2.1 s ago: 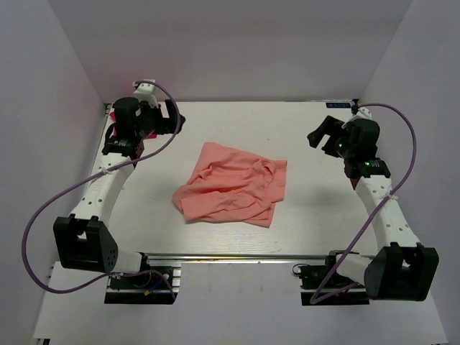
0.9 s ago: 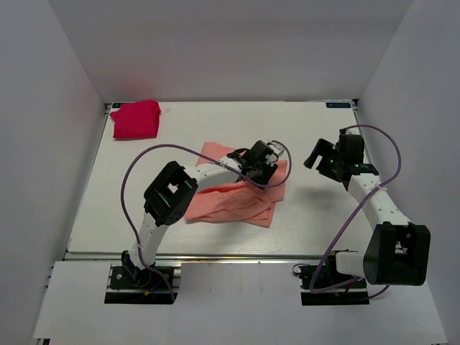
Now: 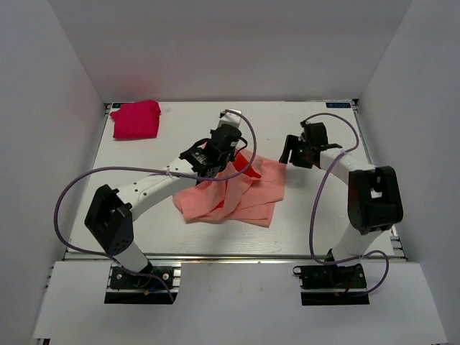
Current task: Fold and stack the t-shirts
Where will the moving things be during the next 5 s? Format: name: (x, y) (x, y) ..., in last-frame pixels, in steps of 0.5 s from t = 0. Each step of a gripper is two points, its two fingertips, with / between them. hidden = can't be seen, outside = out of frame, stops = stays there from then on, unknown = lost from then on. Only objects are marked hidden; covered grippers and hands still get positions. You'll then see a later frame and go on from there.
salmon pink t-shirt: (232, 186) (235, 174) (241, 156) (248, 138) (255, 136) (257, 146) (250, 172) (249, 179) stops
robot's left gripper: (226, 146)/(226, 146) (195, 142)/(195, 142) (167, 120)/(167, 120) (118, 110)/(118, 110) (86, 114)/(86, 114) (98, 109)/(98, 109) (164, 119)/(164, 119) (161, 134)/(181, 131) (168, 140)/(190, 138) (207, 213)/(225, 222) (221, 215)/(235, 223)
robot's right gripper: (280, 161)/(295, 164) (277, 162)/(283, 163) (300, 121)/(300, 121) (367, 98)/(367, 98) (423, 99)/(423, 99) (412, 100)/(412, 100) (338, 121)/(338, 121) (310, 127)/(327, 130) (317, 131)/(338, 136) (319, 158)/(340, 166) (321, 163)/(342, 172)

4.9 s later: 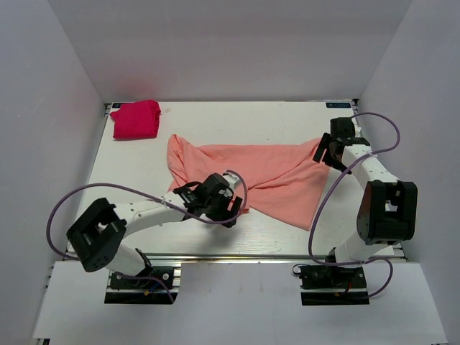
robot's left gripper: (219, 213)/(235, 222) (217, 215)/(224, 218) (220, 215)/(232, 221) (219, 217)/(224, 219) (218, 199)/(218, 199) (206, 187)/(229, 193) (219, 213)/(236, 224) (224, 213)/(224, 213) (216, 160)/(216, 160) (209, 139)/(209, 139) (201, 134)/(201, 134)
robot's right gripper: (321, 162)/(342, 171) (322, 165)/(343, 173) (322, 164)/(343, 173) (322, 166)/(343, 175) (325, 166)/(346, 175) (325, 167)/(346, 176) (325, 167)/(346, 176) (325, 167)/(346, 176) (321, 141)/(339, 150) (315, 139)/(331, 148) (313, 139)/(324, 146)

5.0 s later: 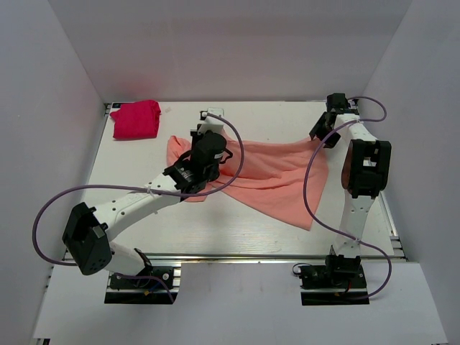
salmon pink t-shirt: (254, 175) (254, 175) (254, 175) (261, 164) (244, 130) (246, 151) (254, 182) (246, 188) (242, 176) stops
robot's left gripper: (201, 134)/(201, 134) (197, 133)/(197, 133) (197, 137)/(197, 137) (190, 131)/(190, 131) (142, 98)/(142, 98) (91, 100)/(91, 100) (164, 91)/(164, 91) (195, 119)/(195, 119) (187, 109)/(206, 110) (193, 126)/(215, 128) (197, 193)/(216, 196)
robot's right gripper: (313, 140)/(324, 147) (310, 149)/(324, 156) (317, 152)/(319, 153) (329, 127)/(329, 127) (366, 95)/(366, 95) (414, 101)/(414, 101) (361, 107)/(361, 107) (311, 131)/(311, 131) (304, 114)/(322, 119) (310, 160)/(329, 169) (303, 193)/(321, 204)

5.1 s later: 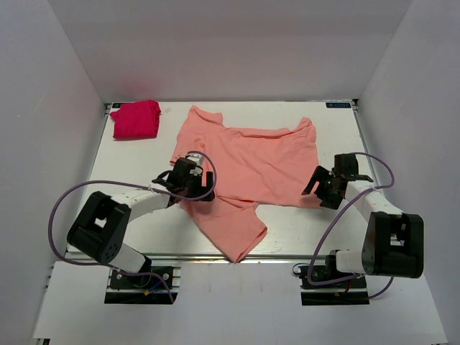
salmon pink t-shirt: (242, 176) (226, 172) (226, 172) (226, 172) (226, 172) (226, 172) (226, 170) (229, 165) (236, 167) (240, 168) (240, 164)
robot's left gripper: (193, 194)/(213, 196) (171, 182)/(192, 179) (181, 171)/(202, 171) (185, 226)/(207, 227) (182, 248)/(199, 248) (198, 249)/(202, 249) (201, 247)/(201, 247) (197, 207)/(197, 207) (174, 206)/(174, 206) (178, 165)/(178, 165) (135, 159)/(135, 159)
robot's right gripper: (303, 193)/(320, 204) (303, 190)/(318, 200) (292, 190)/(309, 196) (284, 203)/(300, 207) (284, 205)/(300, 209) (283, 208)/(298, 212) (282, 210)/(290, 212) (296, 204)/(296, 204) (318, 198)/(318, 198) (317, 156)/(317, 156) (339, 140)/(339, 140)

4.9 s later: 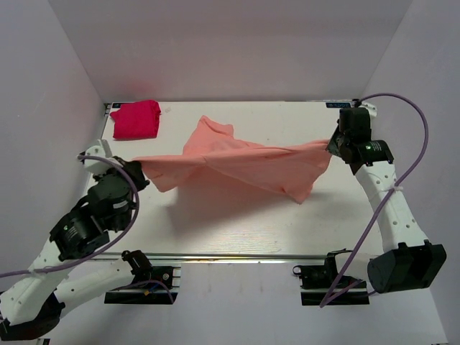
salmon pink t-shirt: (239, 162) (243, 167) (247, 181) (247, 183) (247, 184) (247, 184) (247, 179) (249, 159) (251, 136) (243, 172) (243, 200)
robot's left gripper: (139, 160)/(139, 160) (133, 148)/(133, 148) (177, 155)/(177, 155) (181, 160)/(181, 160) (181, 164)/(181, 164) (181, 166)/(181, 166) (178, 156)/(178, 156) (149, 121)/(149, 121) (109, 104)/(109, 104) (54, 110)/(54, 110) (119, 95)/(119, 95)
robot's right gripper: (335, 146)/(335, 146) (352, 118)/(352, 118) (316, 141)/(316, 141) (294, 145)/(310, 147) (307, 157)/(321, 161) (308, 158)/(308, 158) (319, 141)/(319, 141) (349, 113)/(349, 113) (390, 86)/(390, 86) (448, 100)/(448, 100) (379, 111)/(379, 111)

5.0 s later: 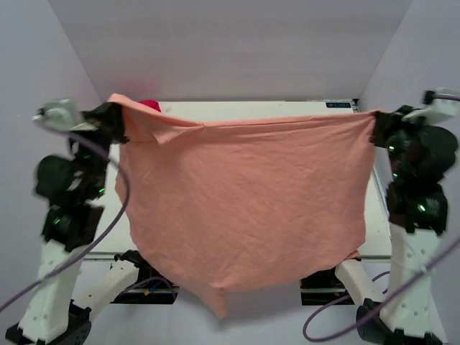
salmon pink t-shirt: (243, 199) (234, 213) (234, 208) (236, 184) (236, 158) (234, 168) (234, 191) (240, 204) (239, 199) (239, 196) (239, 194)
robot's left gripper: (120, 96)/(120, 96) (168, 137)/(168, 137) (169, 132)/(169, 132) (145, 115)/(145, 115) (107, 105)/(107, 105) (75, 105)/(75, 105) (34, 118)/(34, 118) (98, 112)/(98, 112) (143, 125)/(143, 125) (155, 123)/(155, 123) (164, 121)/(164, 121)
robot's right gripper: (379, 111)/(379, 111) (323, 153)/(323, 153) (319, 141)/(319, 141) (342, 117)/(342, 117) (384, 103)/(384, 103) (409, 112)/(409, 112) (446, 127)/(446, 127) (401, 132)/(401, 132) (360, 147)/(360, 147) (347, 142)/(347, 142) (341, 138)/(341, 138)

